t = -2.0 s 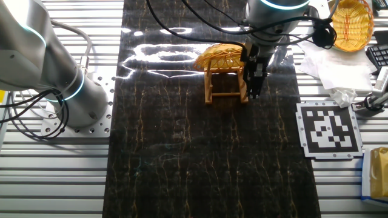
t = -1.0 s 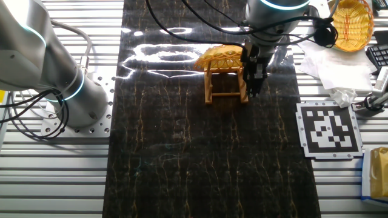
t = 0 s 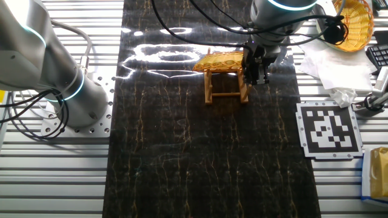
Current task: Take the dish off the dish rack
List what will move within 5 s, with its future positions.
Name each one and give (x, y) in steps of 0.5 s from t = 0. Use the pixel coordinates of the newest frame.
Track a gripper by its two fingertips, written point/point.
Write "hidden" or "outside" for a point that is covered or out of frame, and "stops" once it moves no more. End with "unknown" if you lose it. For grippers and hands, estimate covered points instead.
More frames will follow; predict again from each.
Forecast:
gripper: (247, 81)/(247, 81) (248, 81)/(248, 81) (248, 81)/(248, 81) (248, 81)/(248, 81) (248, 81)/(248, 81) (248, 81)/(248, 81) (248, 81)/(248, 81) (248, 81)/(248, 81) (248, 81)/(248, 81) (247, 82)/(247, 82) (248, 89)/(248, 89)

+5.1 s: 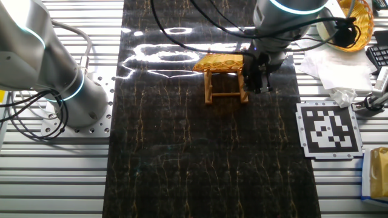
gripper: (247, 89)/(247, 89) (247, 90)/(247, 90) (245, 93)/(245, 93) (245, 93)/(245, 93) (244, 92)/(244, 92) (245, 88)/(245, 95) (244, 86)/(244, 94) (245, 75)/(244, 87) (245, 65)/(243, 80) (245, 62)/(244, 77) (245, 58)/(243, 73)

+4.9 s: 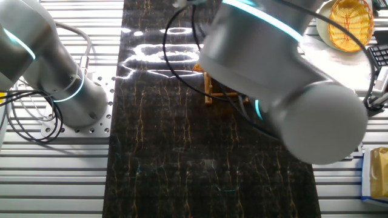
wooden dish rack: (226, 79) (226, 79) (226, 79) (226, 79) (226, 79) (226, 79) (226, 79) (226, 79) (226, 80) (225, 85) (225, 91)
gripper: (245, 59)/(243, 74) (241, 57)/(239, 71) (238, 56)/(236, 70) (238, 59)/(237, 67) (238, 59)/(237, 67) (238, 59)/(237, 67) (238, 59)/(237, 67) (238, 59)/(237, 68) (238, 65)/(238, 66) stops

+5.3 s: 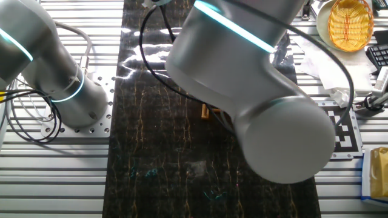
yellow wicker dish: hidden hidden hidden hidden hidden hidden hidden (227, 65) (226, 68) (224, 73) (228, 88)
gripper: (235, 65)/(235, 65) (235, 63)/(235, 64) (236, 60)/(236, 61) (237, 57)/(237, 58) (238, 53)/(238, 53) (239, 48)/(239, 48) (239, 40)/(239, 41) (235, 36)/(235, 37) (232, 35)/(232, 36) (228, 38)/(228, 39) (231, 52)/(231, 53)

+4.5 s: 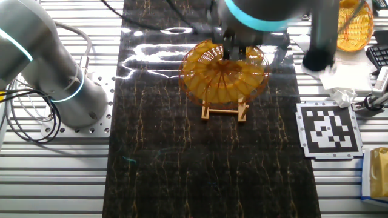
yellow wicker dish: (224, 73) (228, 88) (233, 111) (240, 140) (247, 155) (251, 163) (250, 167) (245, 163) (241, 158) stops
gripper: (228, 38)/(228, 39) (231, 52)/(231, 53) (232, 73)/(232, 74) (236, 104)/(236, 104) (245, 124)/(245, 125) (247, 131)/(247, 131) (243, 134)/(244, 135) (242, 135)/(242, 136) (241, 131)/(244, 140) (238, 124)/(247, 145) (243, 107)/(249, 128)

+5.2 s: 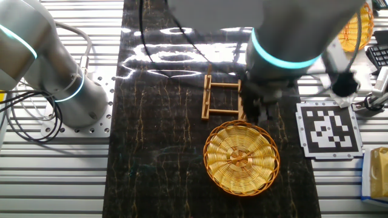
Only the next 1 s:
gripper: (247, 103)/(250, 116) (242, 93)/(242, 94) (239, 84)/(239, 84)

